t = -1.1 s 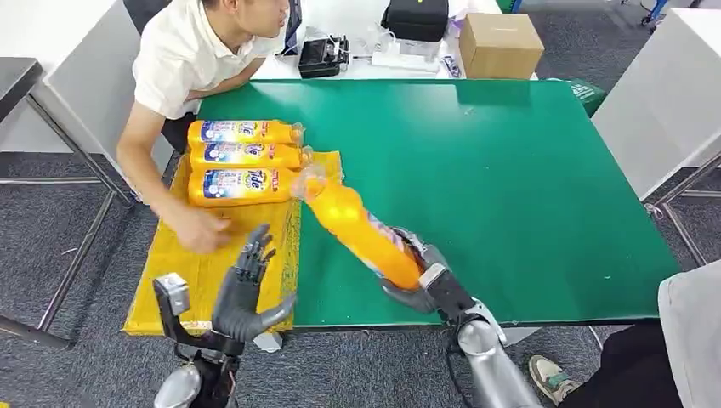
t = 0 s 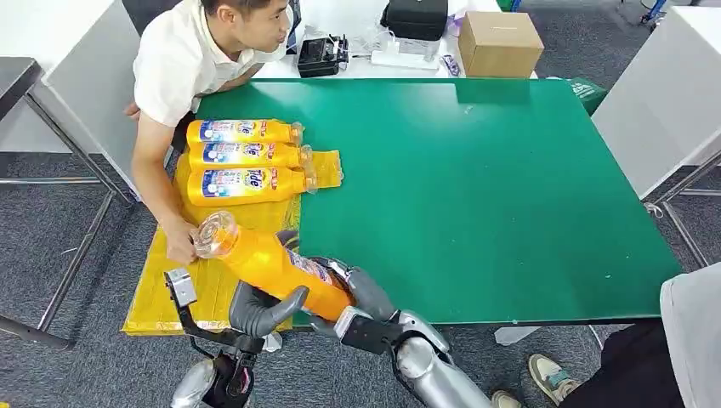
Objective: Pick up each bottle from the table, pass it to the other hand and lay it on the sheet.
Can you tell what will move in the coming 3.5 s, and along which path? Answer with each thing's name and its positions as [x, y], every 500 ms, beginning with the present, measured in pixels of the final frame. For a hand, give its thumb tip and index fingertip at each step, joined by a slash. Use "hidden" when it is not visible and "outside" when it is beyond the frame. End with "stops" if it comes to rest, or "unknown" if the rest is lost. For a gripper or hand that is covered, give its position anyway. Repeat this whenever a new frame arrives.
orange detergent bottle: [278, 271] [272, 269] [259, 254] [246, 236] [257, 237] [267, 238] stops
left robot hand: [305, 290]/[294, 233] [299, 285]/[282, 237] [280, 273]/[260, 226] [263, 262]/[241, 212] [277, 265]/[268, 208] [291, 268]/[295, 204] [275, 273]/[267, 206] [234, 278]/[211, 214]
right robot hand: [312, 321]/[311, 259] [305, 327]/[306, 257] [306, 314]/[310, 261] [307, 284]/[310, 271] [297, 285]/[300, 272] [287, 286]/[291, 273] [305, 284]/[306, 270] [335, 274]/[335, 260]
human hand on the left: [199, 234]/[194, 255] [189, 241]/[182, 257] [171, 247]/[160, 258] [155, 226]/[141, 236] [149, 166]/[134, 176] [142, 106]/[127, 115] [217, 71]/[217, 75] [274, 36]/[283, 27]
human hand on the right: [136, 106]/[126, 113] [135, 106]/[125, 113] [134, 105]/[127, 113] [144, 98]/[141, 106] [172, 80]/[172, 90] [199, 61]/[204, 73] [215, 59]/[215, 70] [229, 68]/[215, 73]

